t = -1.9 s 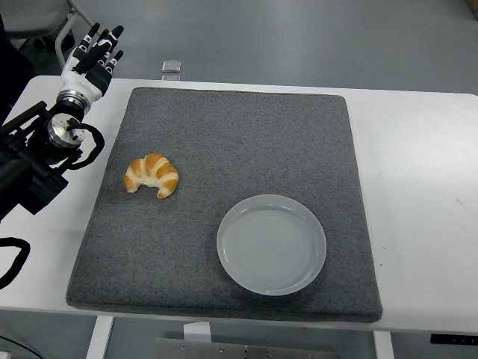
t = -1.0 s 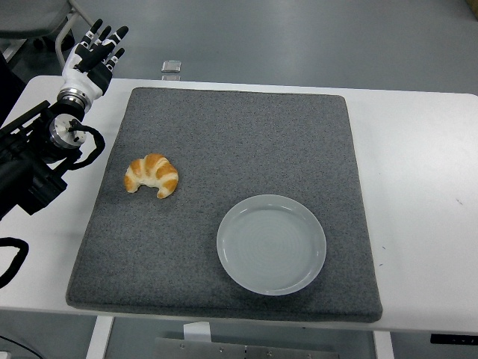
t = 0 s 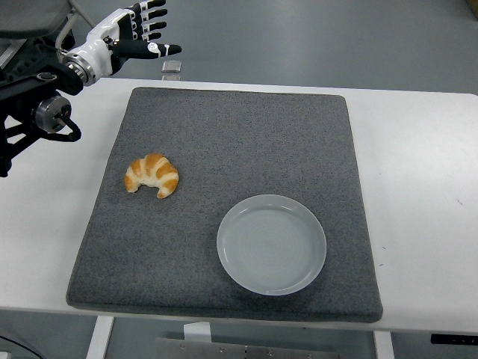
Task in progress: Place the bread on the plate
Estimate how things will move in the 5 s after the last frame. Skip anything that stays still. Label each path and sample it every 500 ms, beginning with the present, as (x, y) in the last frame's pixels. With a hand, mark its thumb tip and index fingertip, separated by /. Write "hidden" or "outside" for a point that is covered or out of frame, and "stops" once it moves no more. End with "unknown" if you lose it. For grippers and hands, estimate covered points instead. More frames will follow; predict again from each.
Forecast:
golden croissant: (152, 174) (152, 174) (152, 174) (152, 174) (152, 174) (152, 174) (152, 174) (153, 173) (155, 168) (153, 159) (171, 134)
black and white robot hand: (181, 49)/(164, 2) (179, 109)/(192, 51) (143, 153)/(176, 104) (134, 181)/(176, 136) (138, 195)/(182, 154) (147, 195)/(190, 154) (149, 192)/(189, 152) (150, 193)/(187, 158) (154, 182)/(179, 164) (154, 172)/(176, 155) (172, 147)/(194, 128)

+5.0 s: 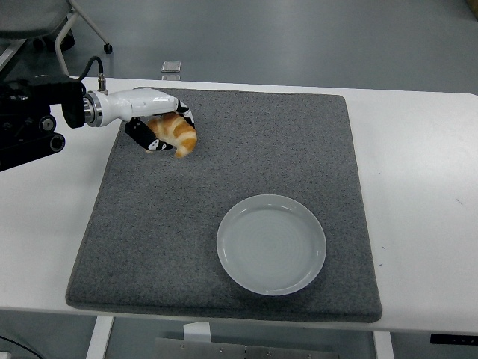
golden croissant: (171, 134) (177, 59) (223, 44) (296, 89) (305, 152) (298, 203) (286, 232) (276, 243) stops
black and white robot hand: (172, 147)/(194, 128) (180, 77)/(205, 53) (224, 65)/(256, 40) (293, 110)/(333, 90) (298, 169)/(337, 157) (289, 216)/(325, 211) (278, 241)/(311, 240) (268, 252)/(300, 251) (267, 250)/(298, 249) (264, 249)/(311, 242) (274, 240)/(342, 221)

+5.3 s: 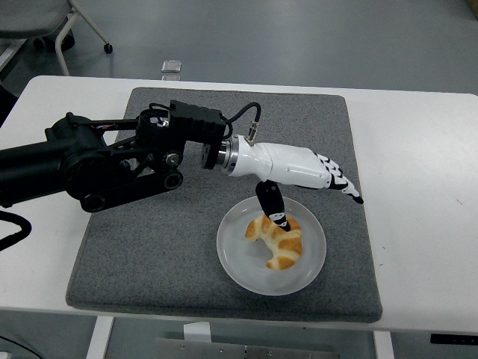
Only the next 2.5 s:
black and white robot hand: (289, 230)/(362, 203) (304, 138)/(352, 89) (289, 48)/(295, 0) outside (137, 13)/(114, 1) (124, 18)/(99, 5)

